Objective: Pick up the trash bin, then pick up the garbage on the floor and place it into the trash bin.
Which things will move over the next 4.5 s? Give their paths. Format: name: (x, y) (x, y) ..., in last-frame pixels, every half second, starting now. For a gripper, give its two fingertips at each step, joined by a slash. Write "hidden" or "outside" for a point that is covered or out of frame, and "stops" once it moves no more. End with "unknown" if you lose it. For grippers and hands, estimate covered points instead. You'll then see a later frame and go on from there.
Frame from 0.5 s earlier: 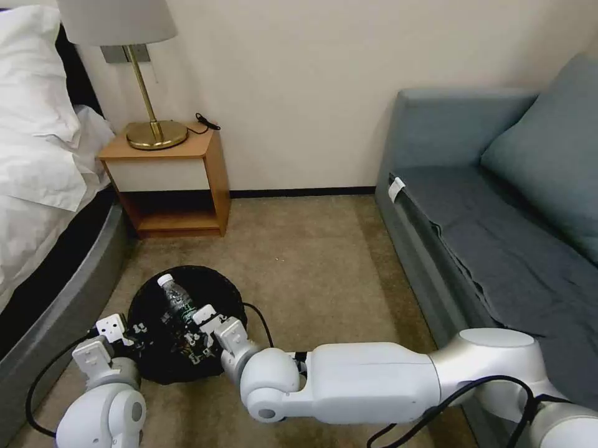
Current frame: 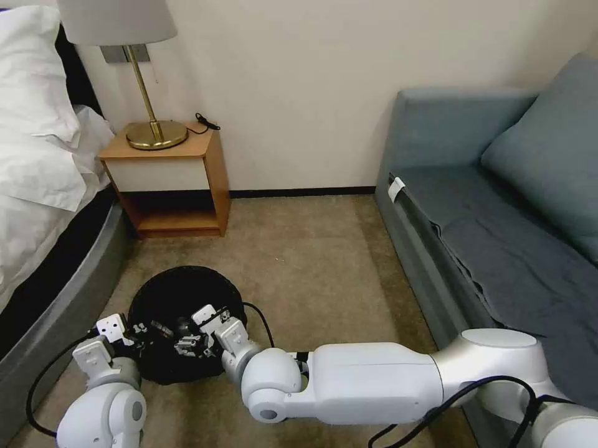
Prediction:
trash bin with black liner: (187, 325) (192, 333) (198, 342) stops
clear plastic bottle with white cap: (186, 331) (195, 334) (204, 336) stops
robot's left gripper: (137, 321)/(138, 320) (151, 334)/(153, 333) (157, 352)/(158, 351) (143, 349)/(157, 339) (126, 295)/(165, 285) (155, 281)/(199, 282) (168, 282)/(212, 287) (161, 281)/(206, 285) stops
robot's right gripper: (209, 308)/(176, 333) (218, 265)/(176, 289) (226, 257)/(184, 279) (242, 251)/(200, 270) (287, 225)/(246, 237) (441, 208)/(386, 213) (455, 252)/(397, 244) (442, 263)/(386, 255) stops

